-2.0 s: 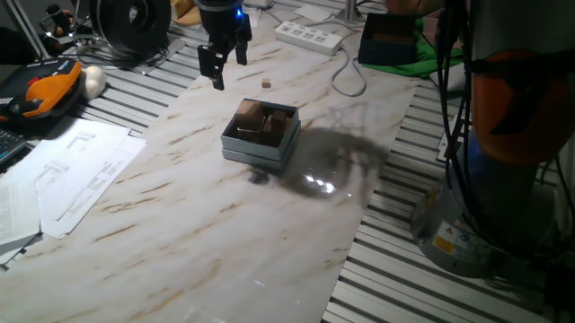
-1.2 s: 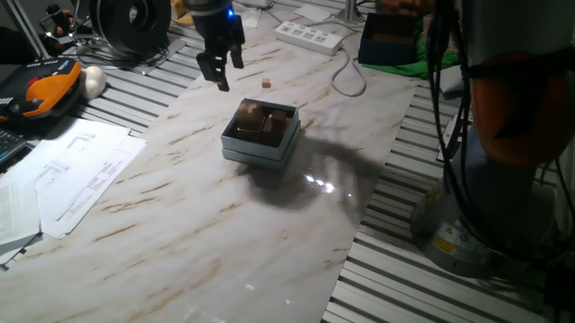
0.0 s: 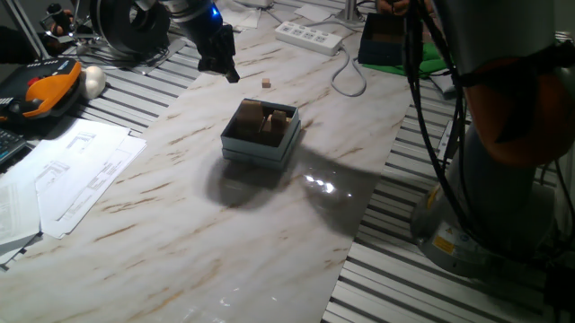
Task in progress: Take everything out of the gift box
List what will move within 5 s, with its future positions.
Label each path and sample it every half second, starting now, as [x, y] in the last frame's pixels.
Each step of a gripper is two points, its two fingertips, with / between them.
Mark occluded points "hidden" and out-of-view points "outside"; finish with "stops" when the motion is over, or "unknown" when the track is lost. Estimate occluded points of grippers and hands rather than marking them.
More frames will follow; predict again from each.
light wooden cube: [250, 115] [250, 115] [250, 115] [250, 115] [250, 115] [250, 115] [250, 115] [250, 115] [248, 100] [246, 74] [234, 104]
gripper: [235, 78]/[235, 78] [235, 78]/[235, 78] [234, 78]/[234, 78] [231, 83]/[234, 77] [228, 98]/[235, 82] [233, 113]/[242, 90] [240, 118]/[248, 97] [243, 118]/[248, 102] [242, 97]/[244, 84] [241, 71]/[243, 58] [241, 69]/[244, 56]

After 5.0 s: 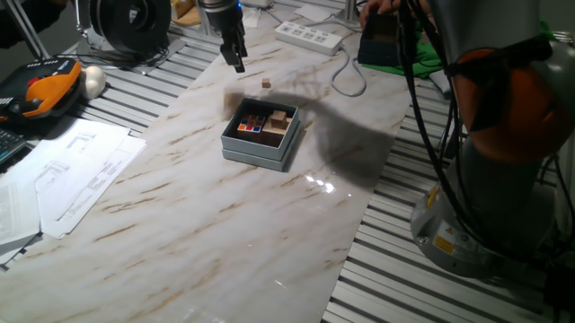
light wooden cube: [234, 104] [214, 119] stops
small wooden cube: [279, 119] [279, 119] [279, 119] [279, 119] [279, 119] [279, 119] [279, 119] [279, 119] [279, 119] [276, 114] [271, 92]
gripper: [241, 69]/[244, 55] [242, 75]/[246, 62] [251, 101]/[257, 87] [256, 105]/[261, 91] [253, 106]/[260, 90] [252, 107]/[261, 87] [262, 116]/[272, 96] [270, 123]/[279, 103] [275, 123]/[280, 109] [275, 116]/[277, 108] [269, 90]/[270, 81]

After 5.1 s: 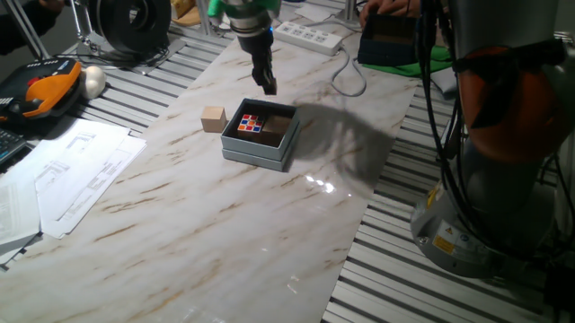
small wooden cube: [270, 87] [270, 96] [270, 100] hidden hidden hidden hidden hidden hidden [270, 100] hidden
large wooden block: [274, 133] [274, 133] [274, 133] [274, 133] [274, 133] [275, 130] [278, 121] [280, 111] [276, 89] [273, 82] [269, 90]
gripper: [270, 89]/[270, 80] [272, 91]/[276, 76] [273, 112]/[281, 93] [269, 125]/[279, 106] [271, 131]/[281, 112] [271, 133]/[281, 114] [274, 131]/[279, 115] [275, 108]/[281, 93] [271, 85]/[276, 71] [269, 82]/[272, 68] [265, 84]/[268, 69]

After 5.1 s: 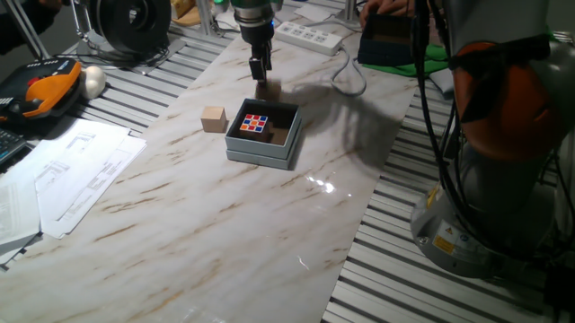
Rubik's cube: [254, 130] [254, 130] [254, 130] [254, 130] [254, 130] [254, 130] [255, 127] [256, 113] [257, 99] [258, 82] [263, 79]
gripper: [264, 85]/[268, 69] [260, 84]/[270, 65] [253, 103]/[266, 85] [243, 129]/[255, 110] [245, 128]/[256, 109] [246, 132]/[259, 109] [249, 135]/[258, 117] [252, 127]/[257, 112] [255, 100]/[261, 87] [254, 72]/[258, 60] [263, 80]/[266, 66]

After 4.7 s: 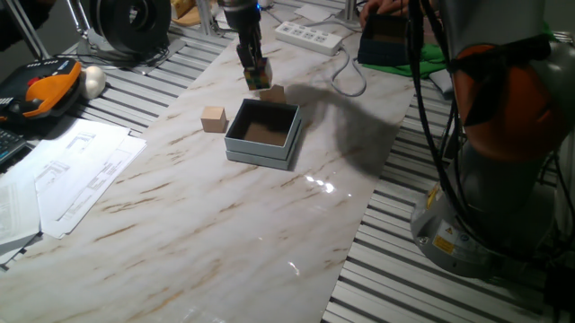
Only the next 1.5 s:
Rubik's cube: [258, 74] [266, 81] [266, 87] [265, 88]
gripper: [257, 74]/[260, 61] [265, 82]/[269, 68] [258, 80]/[266, 59] [257, 86]/[265, 72]

